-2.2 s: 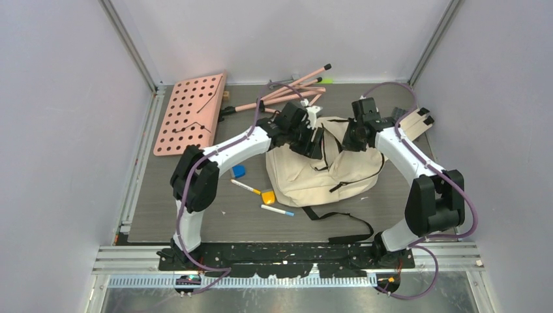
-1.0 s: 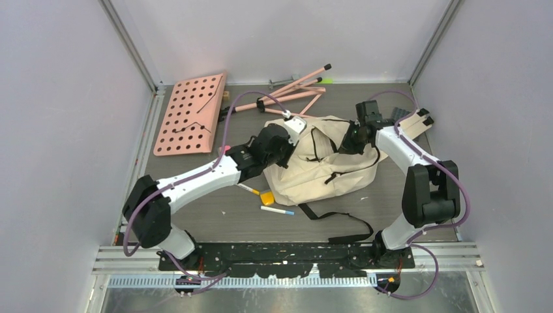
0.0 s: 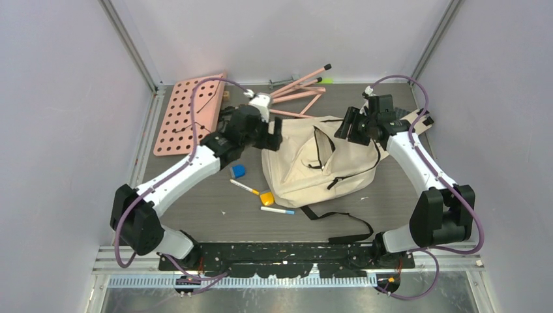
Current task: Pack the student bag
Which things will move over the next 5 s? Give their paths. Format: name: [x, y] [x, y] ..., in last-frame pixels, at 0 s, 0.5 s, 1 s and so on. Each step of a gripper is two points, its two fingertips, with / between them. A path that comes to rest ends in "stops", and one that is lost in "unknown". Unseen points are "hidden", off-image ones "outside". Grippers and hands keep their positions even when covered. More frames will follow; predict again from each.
blue eraser: [238, 171] [238, 171] [238, 171] [238, 171] [255, 164] [297, 147] [314, 156] [315, 155] [323, 142] [323, 144] [322, 146]
robot's left gripper: [259, 133]/[281, 139] [235, 148]/[257, 148] [229, 168]/[251, 167] [232, 172]/[244, 171] [240, 168]/[252, 167] [296, 146]/[306, 153] [304, 152]/[313, 160] [302, 151]/[313, 161] [273, 141]/[295, 151] [244, 142]/[266, 139] [223, 145]/[243, 136]
robot's right gripper: [336, 135]/[349, 139] [336, 135]/[349, 139] [336, 135]/[349, 138] [337, 134]/[348, 138] [337, 133]/[348, 137] [313, 122]/[321, 127] [305, 149]/[311, 152] [307, 151]/[309, 152] [325, 136]/[329, 137] [327, 138]/[331, 139] [314, 144]/[318, 145]

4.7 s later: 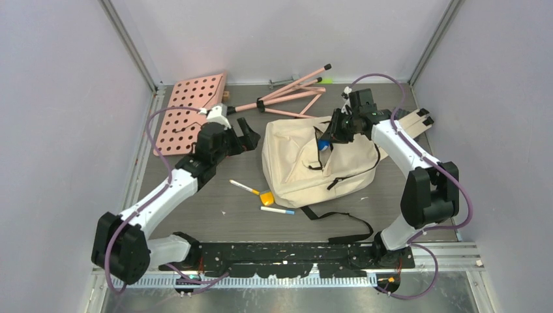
pink eraser: hidden hidden [226, 151] [226, 151] [226, 151] [228, 152] [232, 154] [234, 153] [235, 154] stops
robot's left gripper: [236, 140]/[258, 135] [226, 141]/[248, 135] [232, 141]/[256, 143] [219, 150]/[241, 153] [217, 152]/[239, 155] [223, 154]/[241, 156] [232, 156]/[252, 159] [223, 153]/[244, 153] [225, 153]/[246, 154] [230, 149]/[245, 151] [232, 155]/[245, 156]
robot's right gripper: [323, 139]/[327, 141] [314, 144]/[320, 145] [323, 136]/[336, 138] [325, 134]/[339, 136] [325, 134]/[339, 137] [325, 135]/[337, 136] [325, 135]/[336, 137] [324, 135]/[337, 137] [324, 135]/[337, 137] [323, 135]/[336, 137] [322, 130]/[335, 132]

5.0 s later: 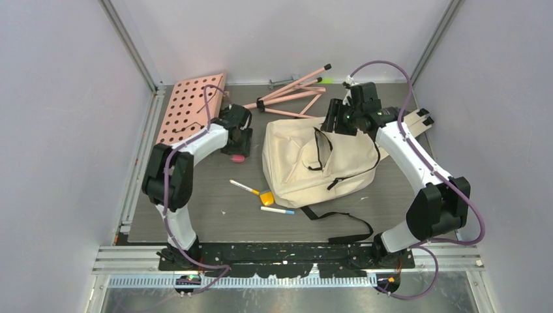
pink eraser: [238, 157] hidden hidden hidden hidden [319, 130] [325, 147] [324, 150] stops
robot's left gripper: [232, 154]/[245, 155] [275, 137]/[287, 144] [286, 139]/[297, 147] [288, 139]/[299, 147] [289, 137]/[302, 146] [269, 135]/[291, 143] [246, 150]/[269, 151] [251, 167]/[270, 171] [256, 181]/[272, 192] [260, 192]/[276, 205] [260, 194]/[273, 204]
robot's right gripper: [322, 129]/[334, 131] [305, 124]/[315, 126] [294, 139]/[301, 143] [292, 143]/[297, 146] [292, 145]/[295, 147] [317, 127]/[322, 129] [323, 146]/[329, 147] [315, 150]/[324, 151] [317, 143]/[329, 145] [318, 137]/[331, 139] [320, 136]/[333, 139]

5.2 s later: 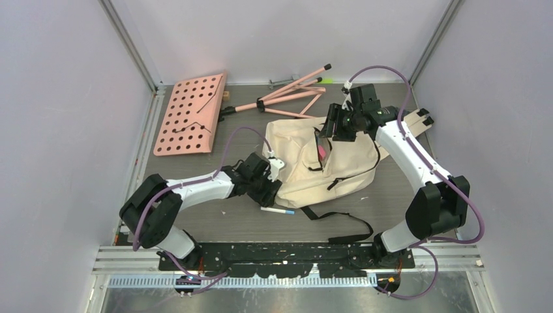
yellow eraser: hidden [259, 187] [279, 153] [290, 142] [296, 140] [303, 139] [314, 144] [324, 148] [325, 150] [320, 152] hidden
robot's left gripper: [263, 194]/[272, 203] [254, 180]/[266, 188] [268, 144]/[282, 151] [280, 143]/[293, 149] [282, 139]/[295, 145] [283, 141]/[302, 148] [290, 154]/[304, 159] [295, 152]/[304, 155] [304, 155]/[304, 155] stops
robot's right gripper: [320, 136]/[332, 138] [320, 135]/[333, 137] [303, 119]/[312, 123] [290, 134]/[296, 138] [287, 142]/[289, 144] [301, 135]/[305, 137] [322, 142]/[327, 144] [324, 145]/[330, 147] [318, 149]/[323, 150] [308, 151]/[313, 152] [311, 150]/[321, 151]

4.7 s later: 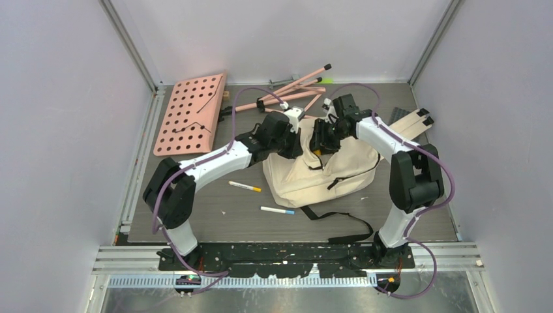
white marker with yellow cap: [245, 186] [245, 186] [245, 186] [245, 186] [245, 186] [245, 186] [247, 181] [255, 168] [268, 150] [295, 126] [298, 127]
robot's left gripper: [302, 152]/[302, 152] [300, 151]/[300, 152] [299, 151]/[300, 152] [286, 149]/[298, 153] [232, 161]/[256, 153] [228, 186]/[243, 172] [236, 187]/[242, 181] [241, 182]/[241, 181] [267, 137]/[267, 136] [292, 121]/[292, 120] [293, 121]/[295, 119]
robot's right gripper: [308, 151]/[317, 153] [315, 148]/[324, 150] [312, 153]/[315, 154] [312, 152]/[320, 153] [332, 136]/[346, 137] [334, 134]/[346, 135] [334, 133]/[347, 134] [334, 133]/[347, 134] [313, 123]/[325, 121] [295, 137]/[304, 136] [295, 137]/[296, 137]

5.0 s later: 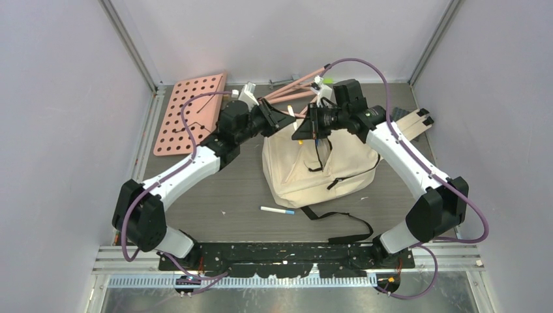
white marker with yellow cap: [296, 125] [322, 137] [327, 146] [325, 148] hidden hidden hidden hidden hidden hidden hidden
robot's left gripper: [293, 121]/[295, 119] [289, 136]/[300, 136] [296, 159]/[305, 161] [296, 160]/[302, 162] [298, 161]/[298, 161] [298, 160]/[298, 160] [295, 160]/[296, 160] [265, 175]/[277, 184] [263, 193]/[269, 206] [273, 202]/[276, 213] [277, 206]/[279, 212]
robot's right gripper: [295, 137]/[296, 137] [320, 143]/[322, 143] [323, 157]/[325, 158] [320, 157]/[322, 157] [314, 156]/[316, 156] [313, 160]/[315, 160] [311, 157]/[319, 157] [321, 145]/[332, 145] [323, 138]/[334, 138] [325, 135]/[337, 136] [327, 134]/[338, 135]

